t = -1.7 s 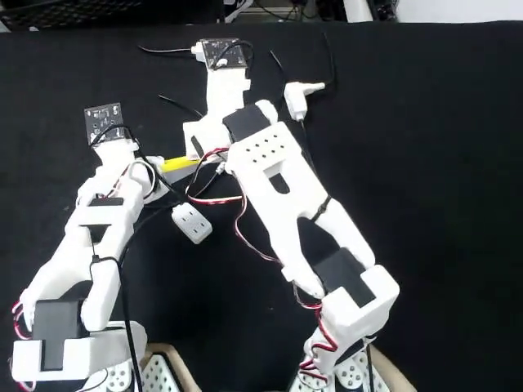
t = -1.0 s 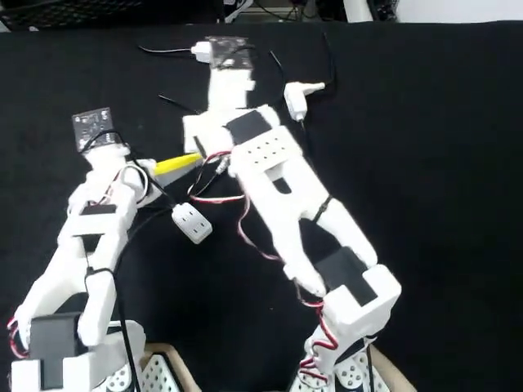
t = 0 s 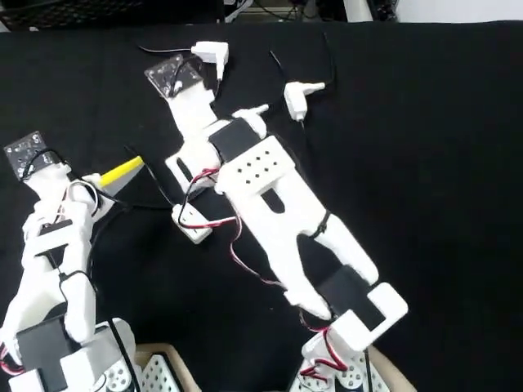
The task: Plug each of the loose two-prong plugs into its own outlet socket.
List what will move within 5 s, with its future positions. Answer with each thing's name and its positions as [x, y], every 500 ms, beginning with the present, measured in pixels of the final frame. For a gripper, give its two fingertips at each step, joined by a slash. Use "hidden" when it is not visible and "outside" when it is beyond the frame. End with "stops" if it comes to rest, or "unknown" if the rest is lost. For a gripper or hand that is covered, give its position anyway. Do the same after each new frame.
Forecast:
right gripper: [208, 180]/[229, 166] [198, 204]/[217, 187] [191, 221]/[209, 202] [190, 226]/[208, 208] [190, 227]/[208, 209] [187, 229]/[206, 211] [186, 229]/[205, 212] [186, 229]/[205, 212] [186, 229]/[205, 212] [186, 230]/[204, 214] [184, 232]/[202, 216]

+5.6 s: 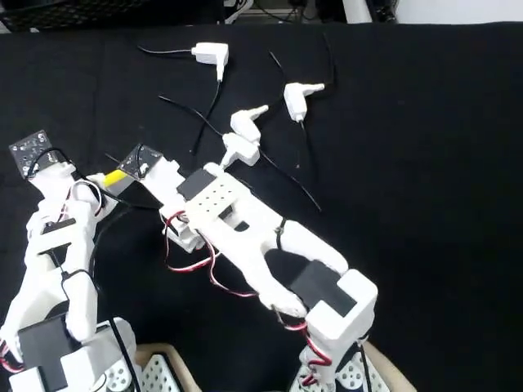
left gripper: [146, 160]/[78, 188] [146, 160]/[78, 188] [146, 160]/[78, 188] [146, 160]/[78, 188] [146, 160]/[78, 188] [146, 160]/[78, 188] [146, 161]/[78, 188] [145, 161]/[77, 188] [133, 159]/[67, 190] [91, 164]/[28, 211] [66, 198]/[10, 254]

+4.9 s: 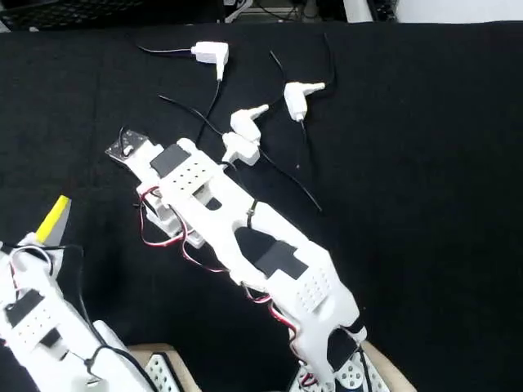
white socket block with black cord: [187, 227] [187, 228] [191, 234] [181, 189] [196, 153] [203, 140] [210, 126] [214, 118] stops
left gripper: [66, 198]/[10, 253] [67, 198]/[10, 255] [67, 198]/[11, 256] [67, 198]/[11, 256] [67, 198]/[11, 256] [67, 198]/[11, 256] [67, 198]/[11, 256] [83, 197]/[22, 247] [129, 204]/[55, 234] [139, 207]/[63, 230] [153, 207]/[75, 227]
right gripper: [179, 234]/[197, 218] [179, 236]/[197, 220] [182, 239]/[201, 224] [172, 195]/[191, 181] [187, 161]/[208, 147] [200, 148]/[223, 134] [213, 134]/[238, 121] [272, 117]/[299, 110] [366, 142]/[391, 146] [399, 133]/[422, 142] [366, 196]/[390, 200]

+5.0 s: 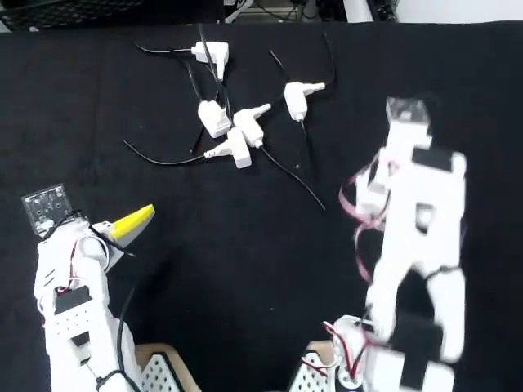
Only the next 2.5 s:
left gripper: [153, 207]/[75, 227] [168, 214]/[88, 226] [173, 216]/[93, 225] stops
right gripper: [366, 196]/[390, 200] [349, 215]/[372, 216] [338, 218]/[360, 217] [333, 215]/[355, 214] stops

